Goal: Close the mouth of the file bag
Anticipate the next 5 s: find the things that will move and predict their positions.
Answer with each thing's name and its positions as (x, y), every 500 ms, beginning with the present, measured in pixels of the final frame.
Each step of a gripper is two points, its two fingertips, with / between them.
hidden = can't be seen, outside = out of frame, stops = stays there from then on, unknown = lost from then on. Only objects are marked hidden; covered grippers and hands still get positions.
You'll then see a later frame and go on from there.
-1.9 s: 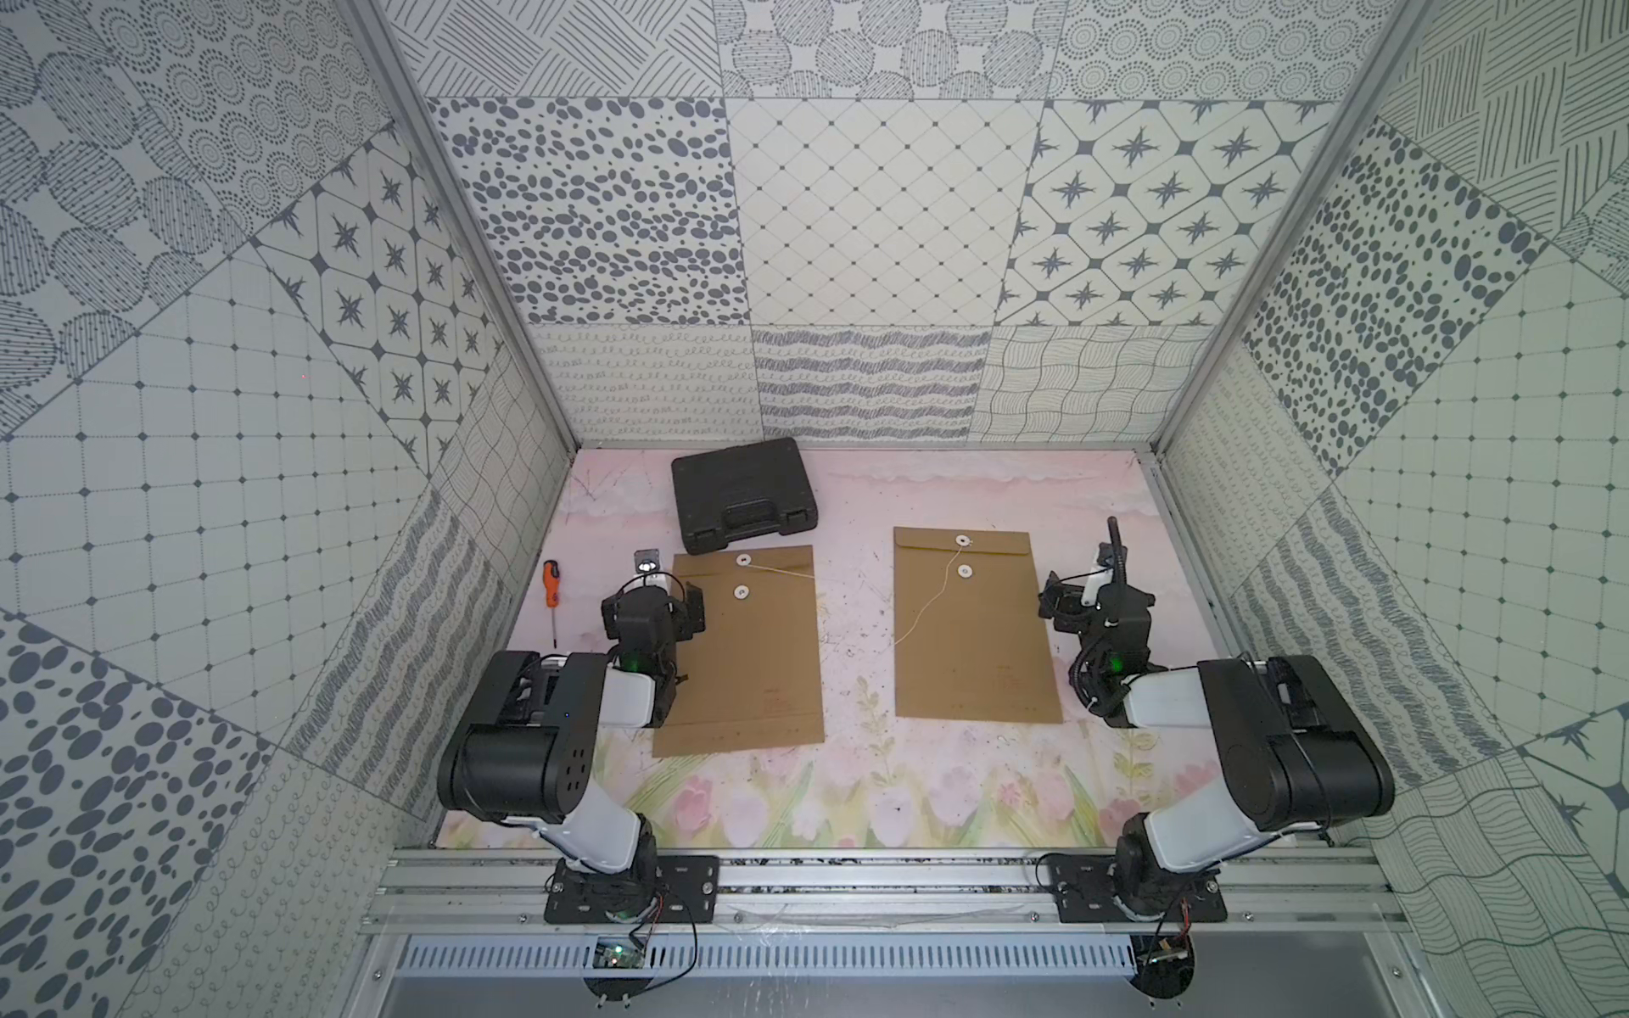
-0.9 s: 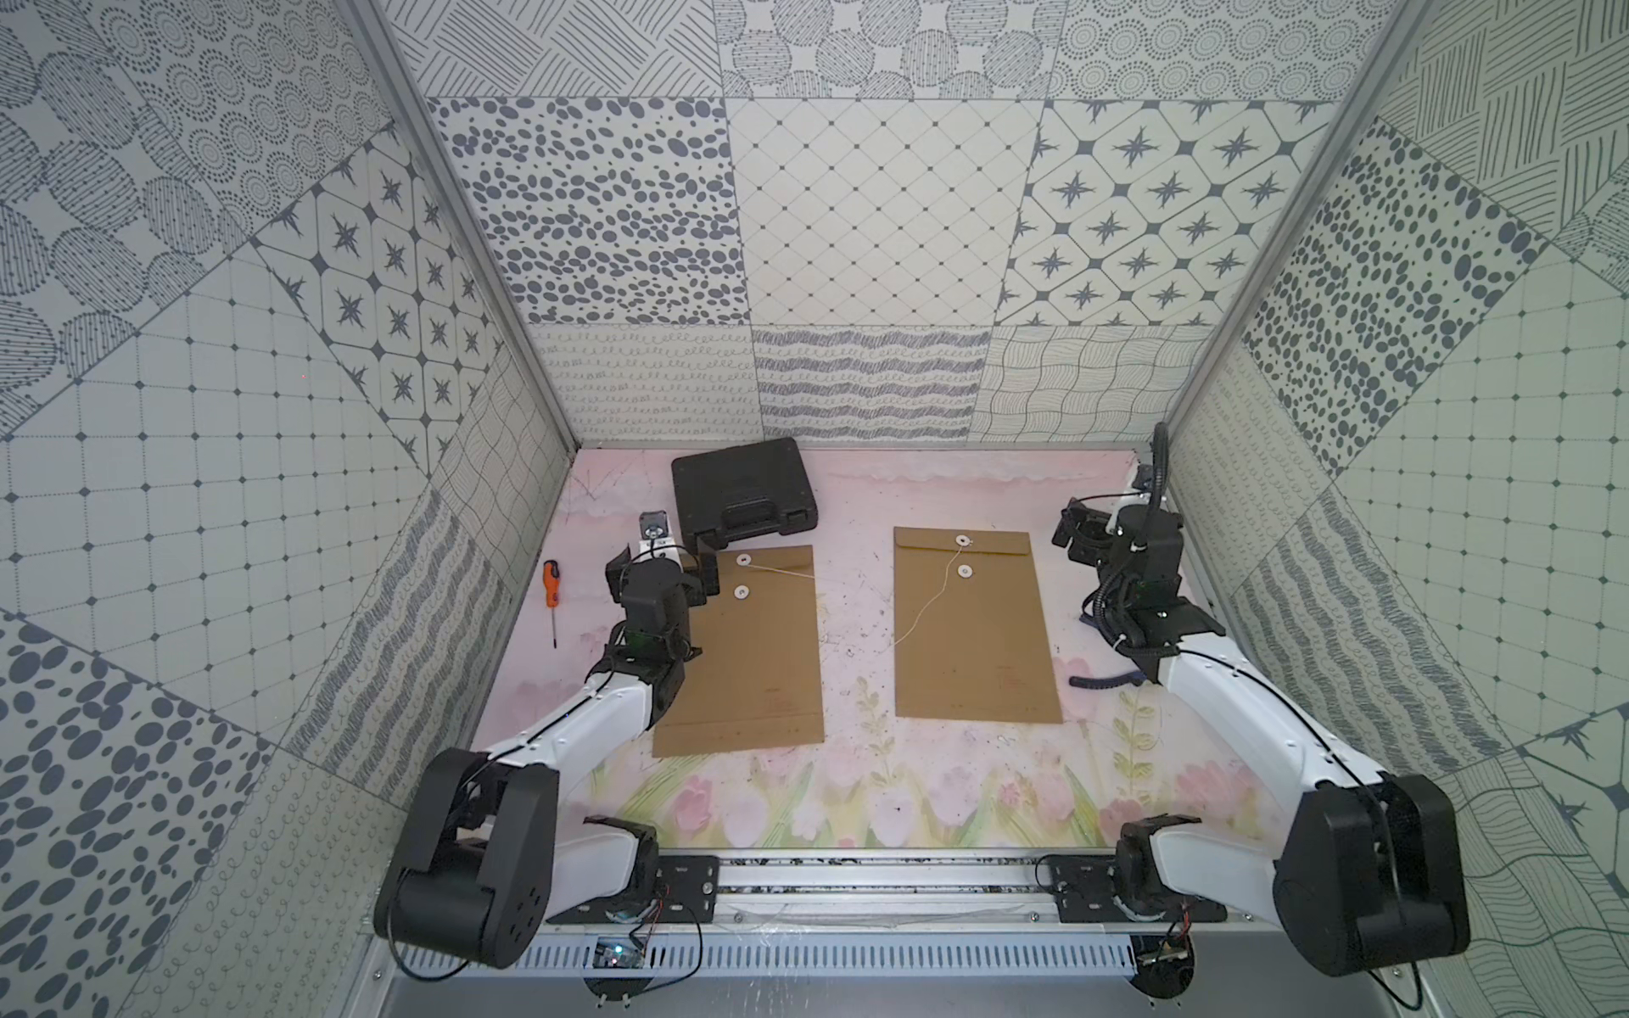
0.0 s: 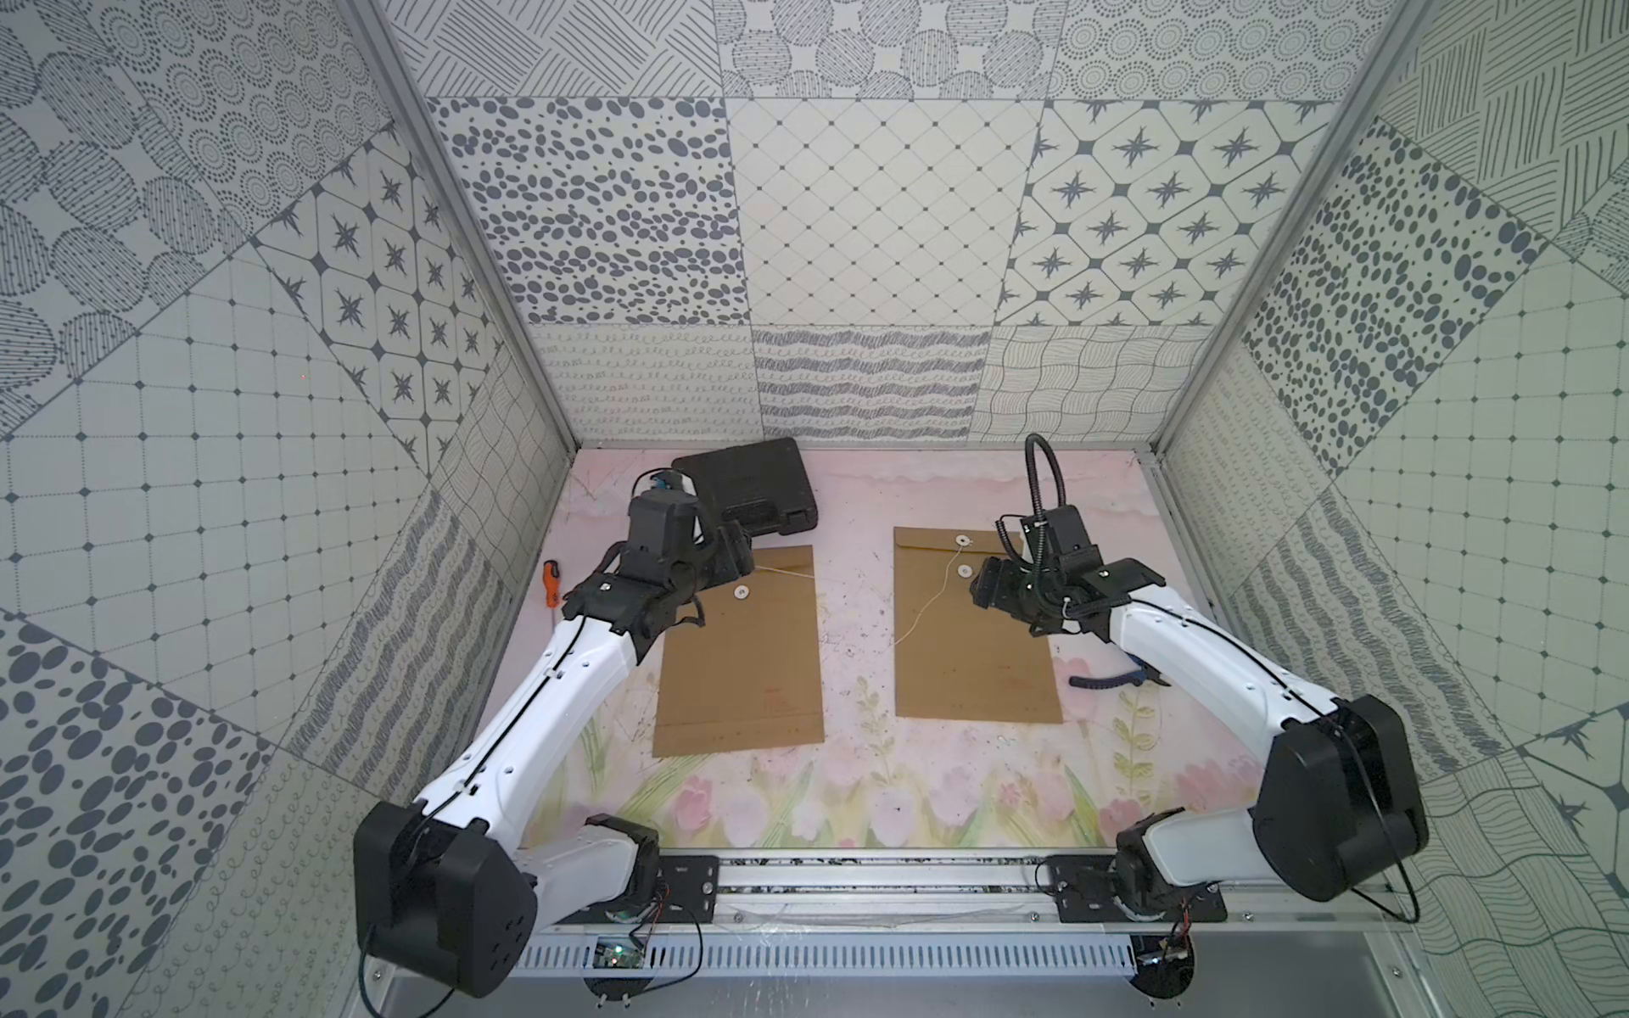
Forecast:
brown paper file bag with string: (972, 621) (972, 621) (972, 621) (972, 621) (972, 621) (972, 621) (968, 621) (956, 621) (944, 621) stops
robot's left gripper: (698, 553)/(746, 537) (783, 616)/(830, 606) (758, 662)/(804, 646) (781, 626)/(828, 612) (831, 637)/(875, 627) (862, 573)/(903, 565) (912, 548)/(946, 540) (909, 551)/(937, 542) (898, 546)/(924, 537) stops
robot's right gripper: (972, 588)/(1019, 604) (924, 640)/(968, 652) (894, 659)/(938, 670) (945, 605)/(990, 619) (1030, 555)/(1067, 580) (1040, 527)/(1069, 555) (1022, 534)/(1050, 562) (1000, 529)/(1028, 554) (986, 522)/(1007, 545) (992, 533)/(1014, 555) (1001, 545)/(1009, 552)

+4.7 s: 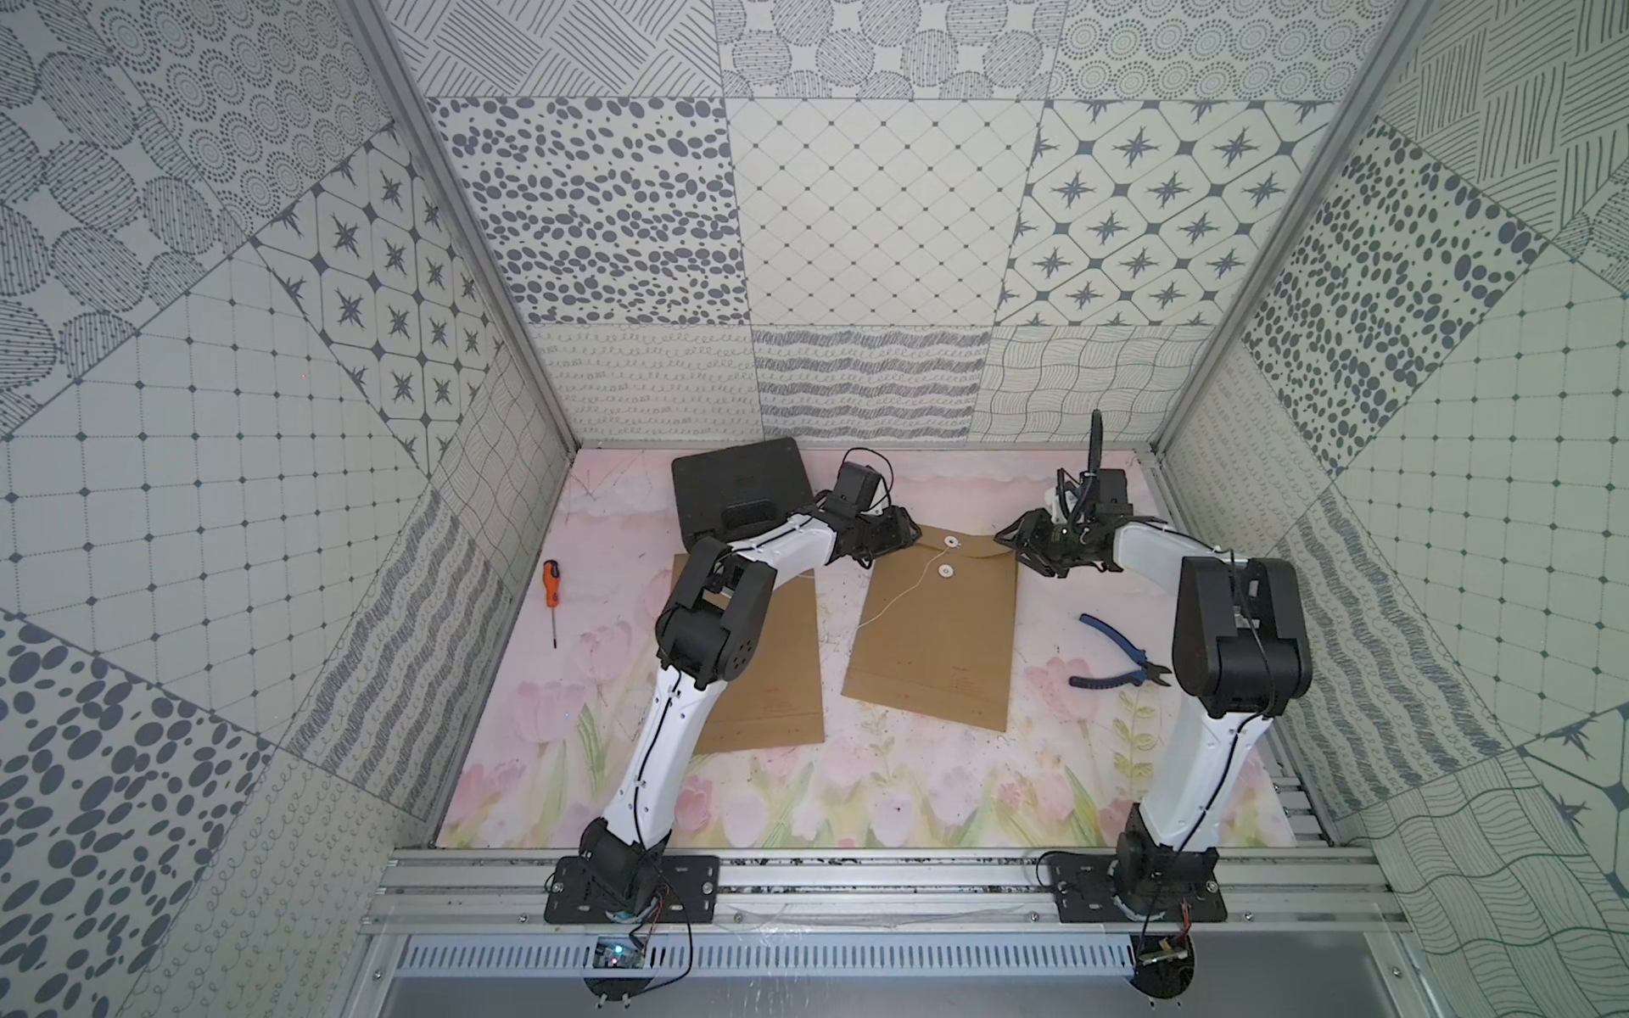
brown paper file bag with string: (937, 624) (942, 621) (932, 603) (927, 538) (908, 510) (901, 501) (885, 490) (867, 449) (883, 465) stops
robot's left gripper: (898, 546)/(922, 537) (893, 551)/(920, 540) (864, 530)/(898, 516) (757, 465)/(802, 448) (774, 427)/(800, 413) (803, 388)/(810, 384) (809, 378)/(809, 378) (808, 353)/(808, 353) (826, 363)/(826, 363) (817, 387)/(816, 381) (835, 417)/(833, 416)
robot's right gripper: (995, 538)/(1011, 554) (1007, 549)/(1008, 550) (993, 508)/(994, 509) (986, 436)/(987, 436) (988, 411)/(988, 411) (989, 400)/(989, 399) (1014, 403)/(1018, 404) (981, 447)/(1001, 442) (949, 444)/(956, 428) stops

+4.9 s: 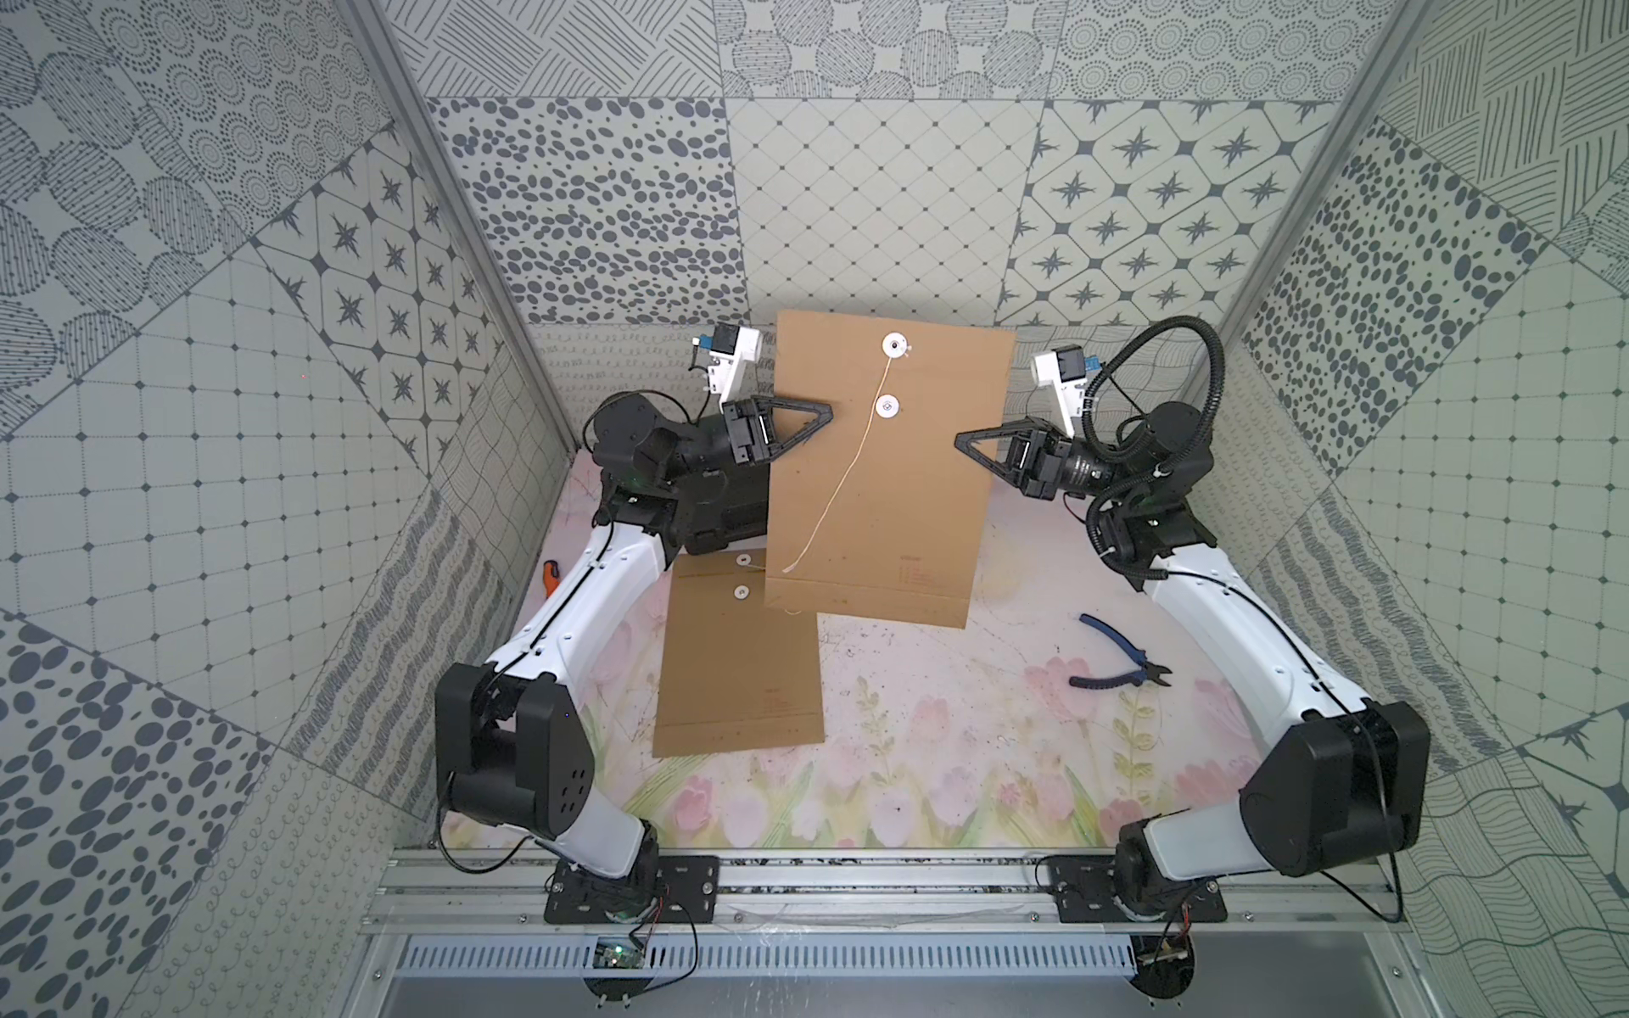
brown paper file bag with string: (881, 471) (878, 456) (874, 440) (877, 426) (884, 416) (888, 409) (888, 405) (888, 396) (886, 390) (890, 399) (897, 411)
robot's left gripper: (832, 416)/(830, 413) (841, 420)/(841, 420) (826, 403)/(827, 403) (833, 386)/(833, 386) (848, 381)/(849, 381) (856, 375)/(856, 375) stops
robot's right gripper: (957, 437)/(957, 437) (962, 435)/(962, 434) (994, 429)/(1012, 435) (874, 520)/(900, 517) (864, 519)/(882, 517) (876, 506)/(877, 506) (864, 512)/(876, 511) (867, 507)/(874, 507) (858, 506)/(866, 506) (868, 510)/(869, 509) (904, 541)/(905, 541)

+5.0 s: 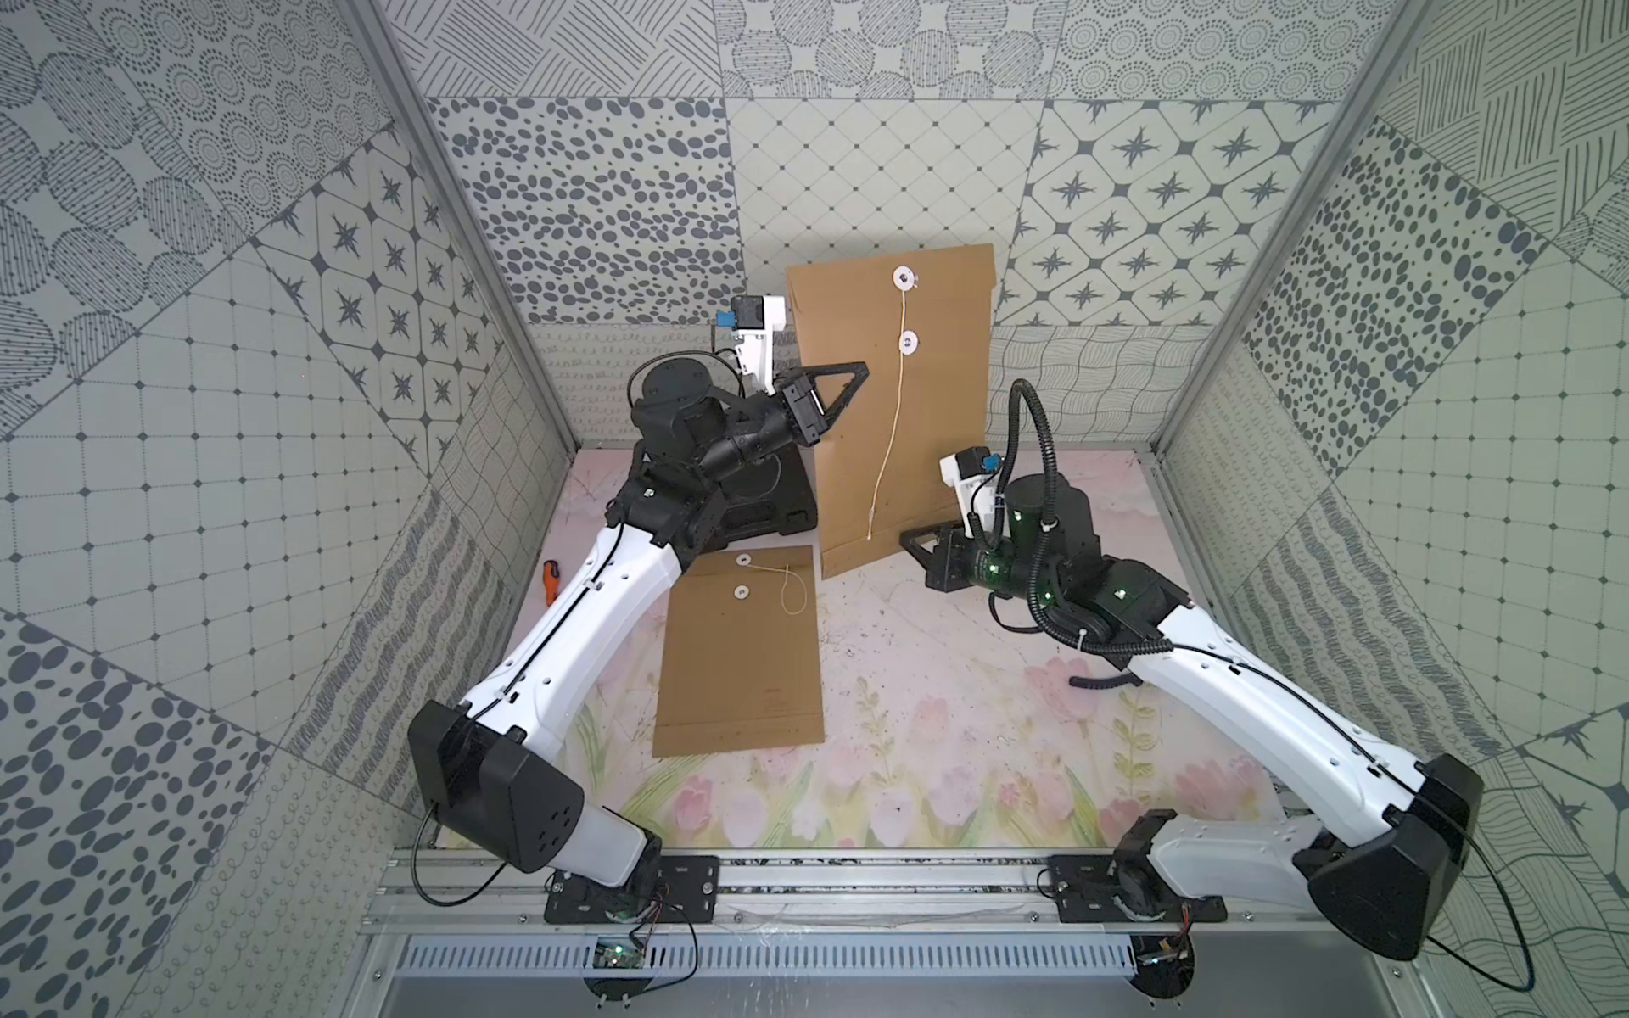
robot's left gripper: (865, 369)/(866, 369) (874, 384)/(874, 384) (898, 383)/(898, 383) (914, 388)/(915, 388) (915, 385)/(915, 385) (899, 391)/(900, 391) (900, 383)/(901, 383) (909, 378)/(909, 378) (913, 378)/(913, 379) (893, 397)/(893, 397) (875, 403)/(876, 403)
robot's right gripper: (900, 540)/(901, 539) (898, 543)/(917, 540) (867, 523)/(884, 523) (865, 502)/(876, 503) (874, 490)/(874, 490) (899, 514)/(900, 514) (887, 520)/(908, 518) (887, 500)/(904, 497) (892, 486)/(895, 485) (917, 509)/(918, 509) (905, 531)/(916, 529)

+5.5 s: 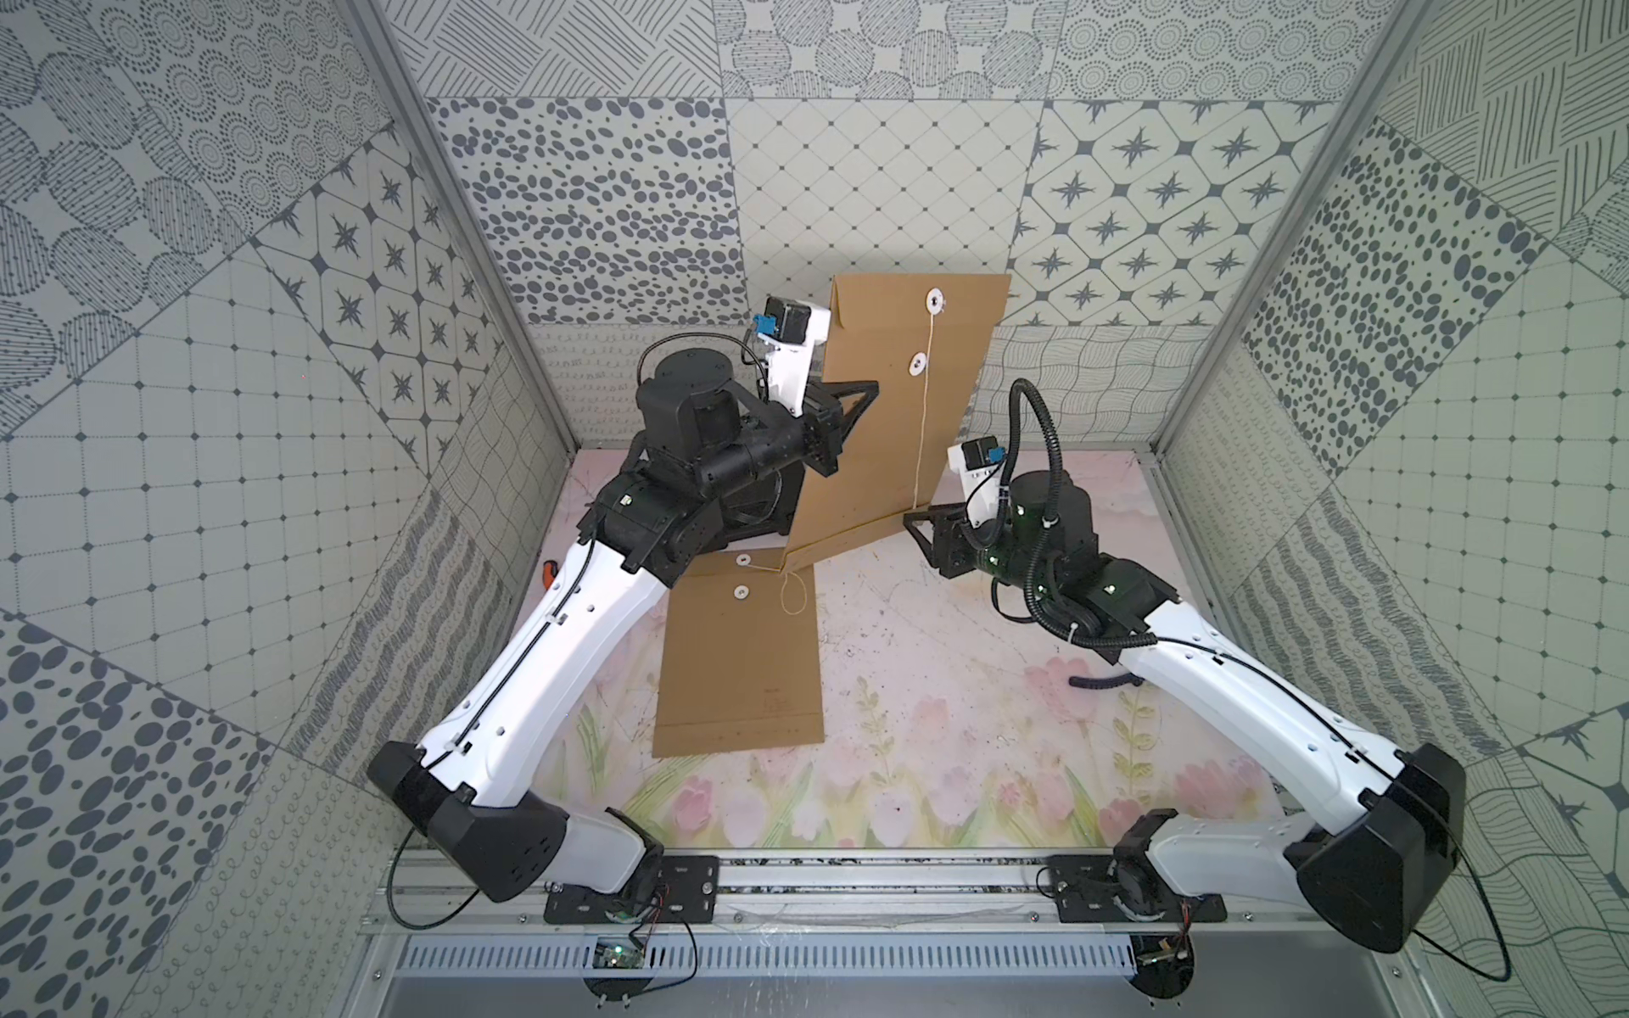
brown paper file bag with string: (891, 415) (898, 413) (905, 411) (906, 419) (899, 443) (895, 467) (905, 494) (917, 494) (919, 478) (919, 478) (929, 499)
robot's left gripper: (876, 386)/(877, 387) (892, 391)/(893, 391) (899, 394)/(900, 395) (891, 391)/(892, 391) (889, 416)/(889, 416) (873, 432)/(874, 433) (885, 459)/(885, 459) stops
robot's right gripper: (905, 518)/(928, 512) (904, 498)/(925, 491) (912, 480)/(916, 478) (923, 489)/(924, 489) (874, 540)/(875, 539) (843, 590)/(844, 588) (834, 603)/(835, 602) (860, 604)/(861, 603) (894, 585)/(895, 585) (913, 574)/(914, 574) (882, 592)/(883, 591)

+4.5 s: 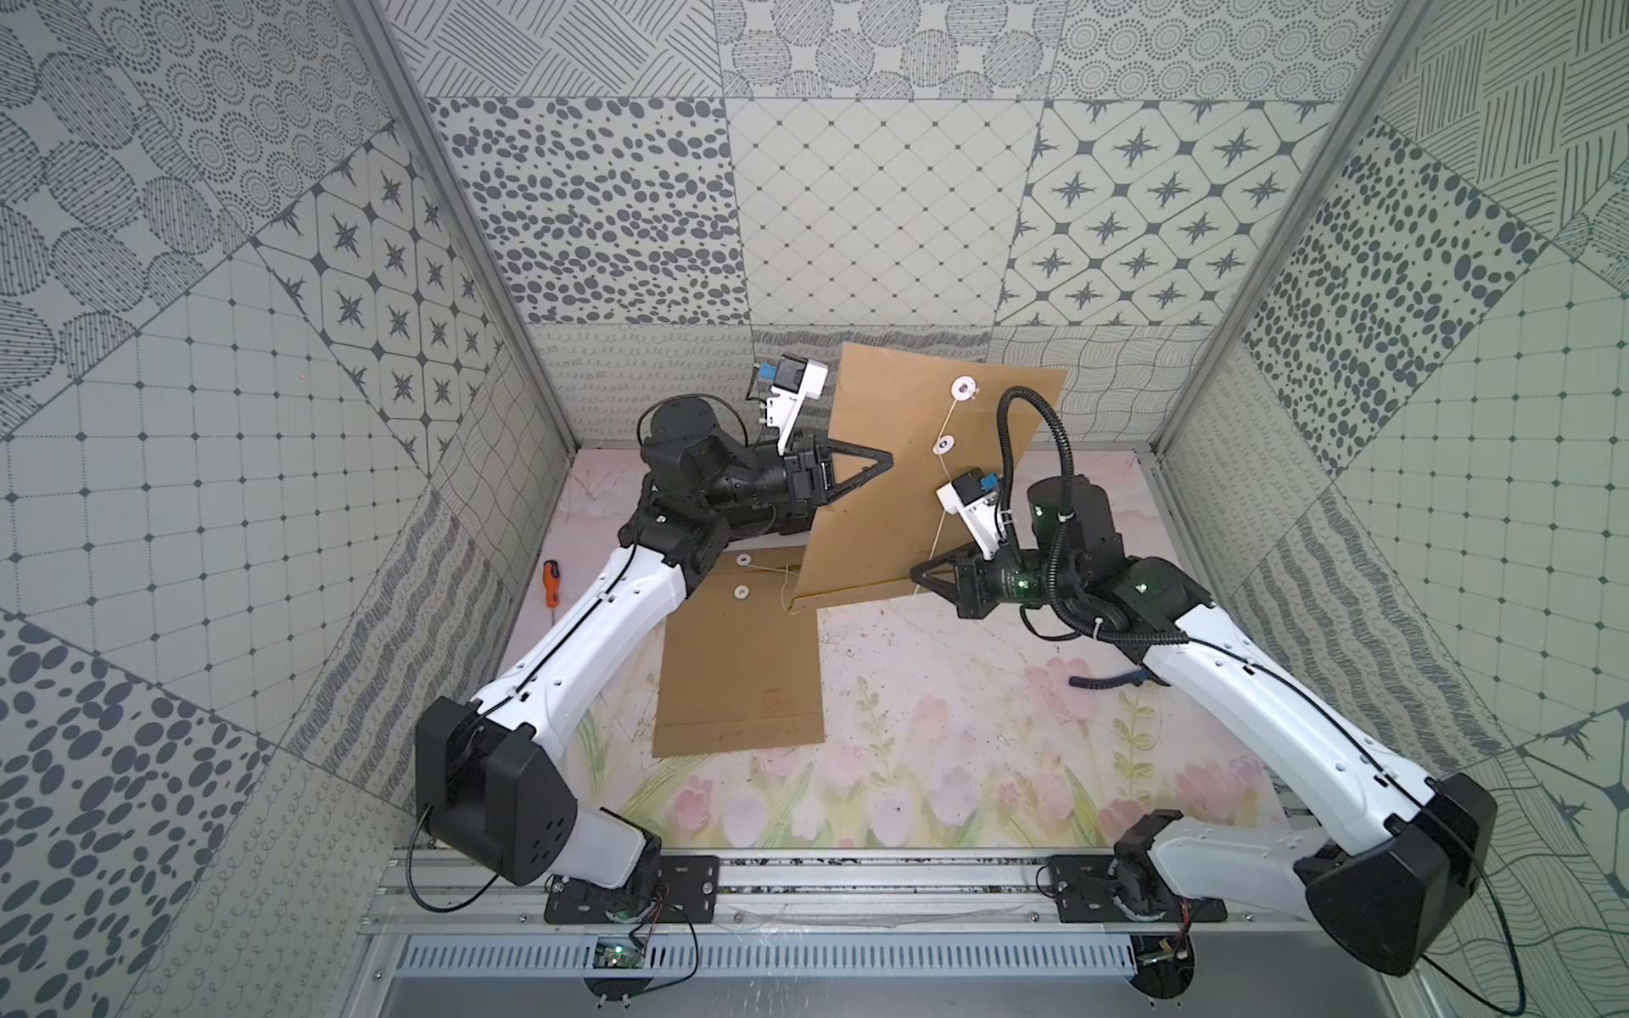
brown paper file bag with string: (919, 478) (929, 499) (935, 503) (947, 519) (943, 504) (931, 481) (923, 477) (915, 468) (908, 447) stops
robot's left gripper: (891, 460)/(891, 461) (891, 460)/(891, 461) (898, 464)/(898, 464) (914, 477)/(914, 477) (910, 468)/(910, 468) (899, 460)/(899, 461) (889, 455)/(889, 455) (877, 429)/(877, 429) (863, 410)/(863, 411) stops
robot's right gripper: (913, 574)/(914, 574) (882, 592)/(883, 591) (844, 605)/(845, 604) (828, 609)/(828, 608) (871, 589)/(872, 588) (908, 564)/(909, 563) (911, 565)/(912, 565) (918, 560)/(919, 559) (931, 547)/(936, 545) (932, 524)/(933, 523) (946, 525)/(946, 525)

